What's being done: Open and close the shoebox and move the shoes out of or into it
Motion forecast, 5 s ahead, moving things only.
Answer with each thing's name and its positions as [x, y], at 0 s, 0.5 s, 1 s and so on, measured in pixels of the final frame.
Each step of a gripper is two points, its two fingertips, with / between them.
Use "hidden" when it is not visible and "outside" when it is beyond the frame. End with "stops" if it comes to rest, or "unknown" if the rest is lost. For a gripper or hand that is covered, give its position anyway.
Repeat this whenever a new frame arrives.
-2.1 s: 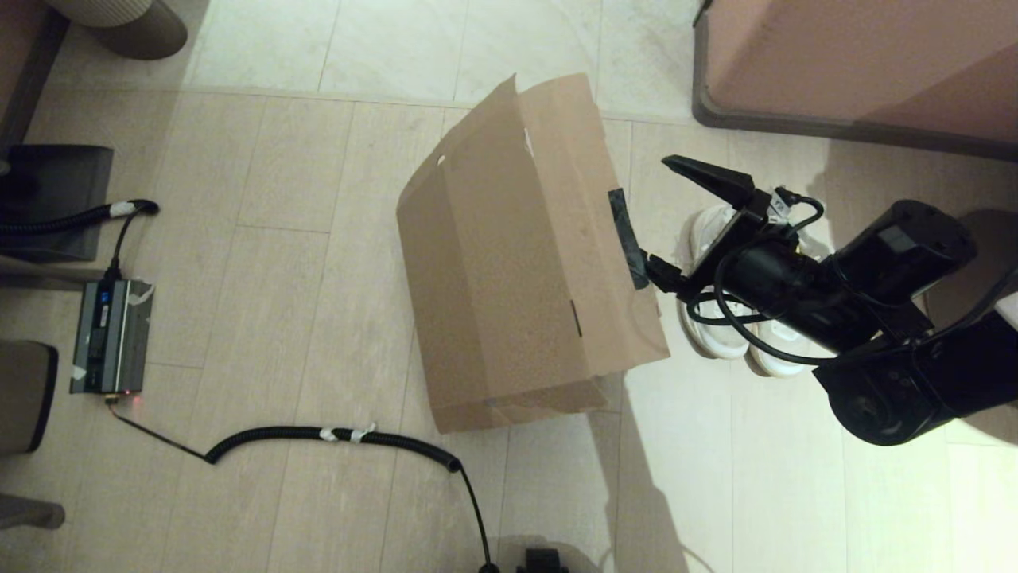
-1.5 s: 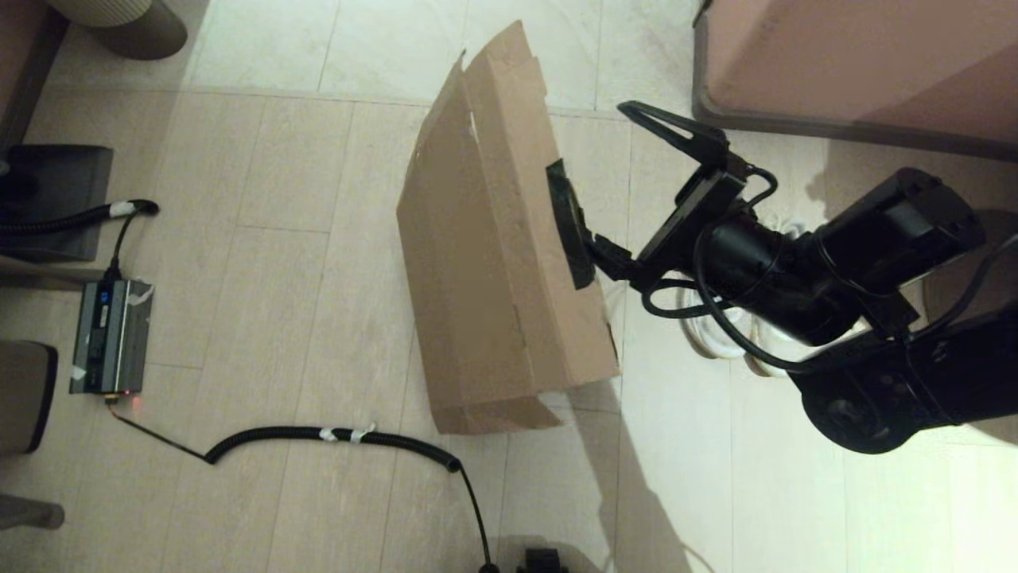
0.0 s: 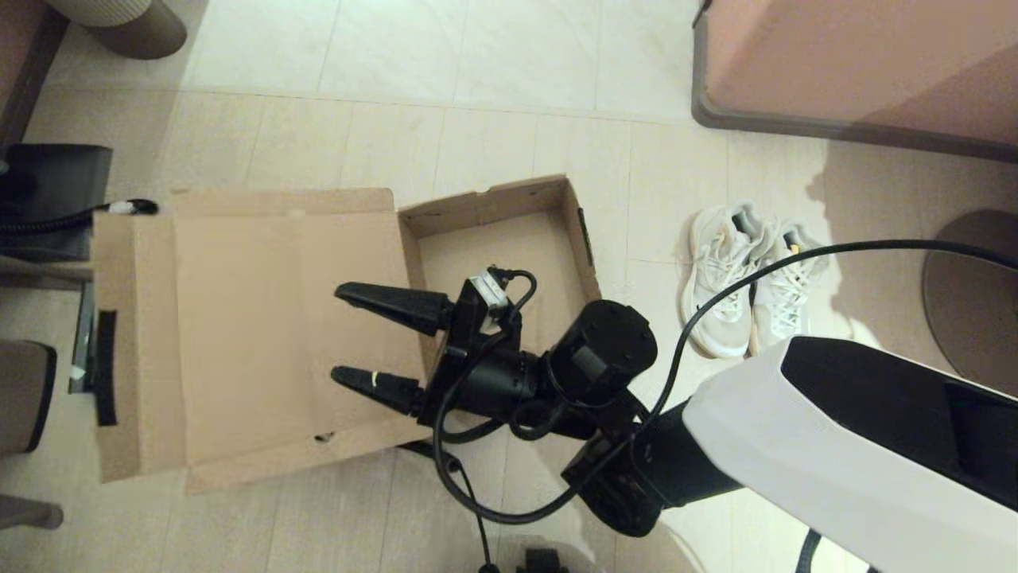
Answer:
brown cardboard shoebox with hinged lid: [353, 325] [414, 317] [426, 315] [426, 315] [426, 315] [428, 315] [450, 313] [471, 311] [488, 306] stops
robot's right gripper: [346, 305]/[341, 385] [491, 274]/[488, 314] [540, 290]/[575, 287] [557, 258]/[567, 256] [565, 258]/[567, 258] [572, 274]/[574, 273] [594, 275]/[596, 274] [631, 279]/[633, 279] [661, 322]/[663, 321] [657, 362]/[659, 361] [643, 382]/[645, 381]

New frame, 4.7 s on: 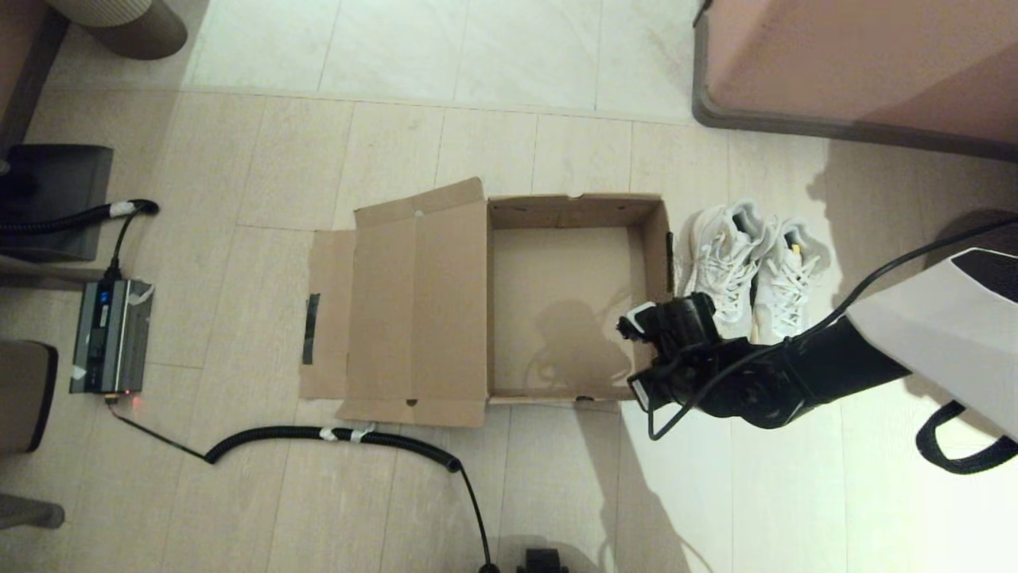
white sneaker: [722, 282] [722, 282] [722, 282] [722, 282] [722, 282] [722, 282] [722, 281] [720, 279] [721, 270] [738, 234] [765, 180]
white sneaker: [786, 298] [786, 298] [786, 298] [786, 298] [786, 298] [786, 298] [785, 297] [781, 294] [780, 287] [797, 254] [835, 205]
robot's right gripper: [651, 376]/[653, 375] [644, 392]/[646, 391] [634, 409]/[636, 408] [641, 283]/[643, 283] [746, 222]/[783, 225] [770, 221]/[829, 232] [746, 241]/[806, 255] [746, 239]/[776, 246] [757, 242]/[773, 245] [793, 204]/[809, 208] [841, 137]/[859, 140]

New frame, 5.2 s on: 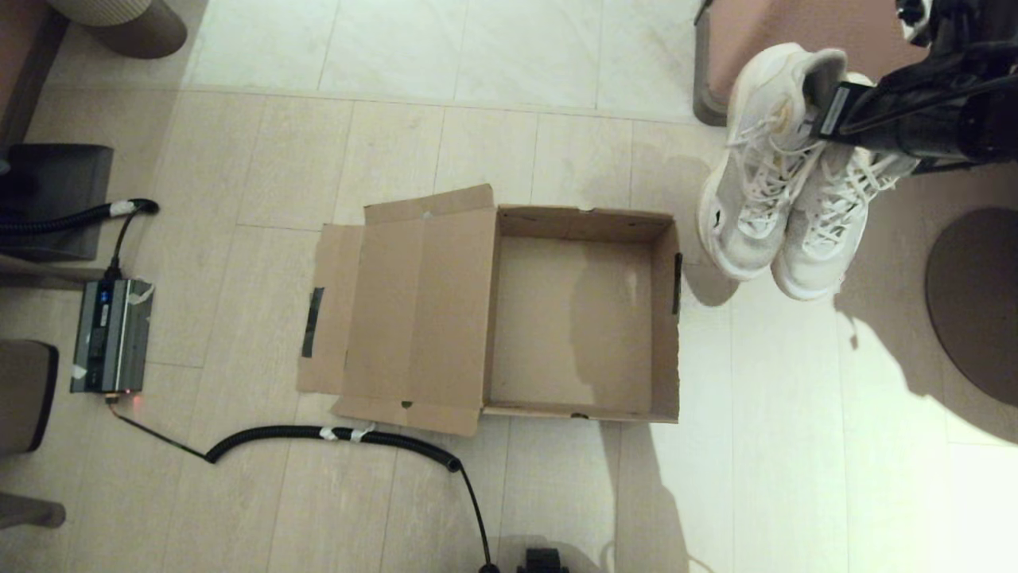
white sneaker: [763, 161] [707, 167] [650, 215] [601, 273] [567, 294] [562, 303] [560, 312] stops
white sneaker: [837, 188] [785, 201] [724, 250] [679, 302] [637, 318] [627, 324] [622, 329] stops
robot's right gripper: [839, 111]/[857, 115] [775, 112]/[792, 120] [707, 164]/[722, 174] [652, 225]/[666, 233] [609, 253]/[622, 260] [592, 273]/[604, 278] [590, 282]/[602, 287] [591, 283]/[602, 288] [580, 278]/[619, 292] [638, 240]/[640, 241] [1006, 170]/[1010, 172]

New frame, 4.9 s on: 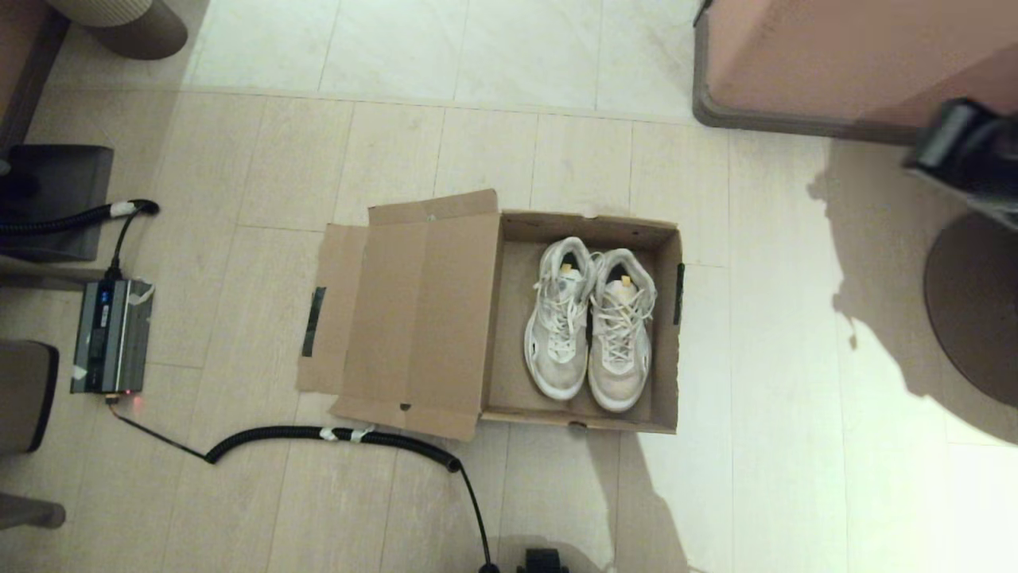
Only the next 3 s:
robot's right gripper: [923, 165]/[926, 167] outside outside outside outside outside outside

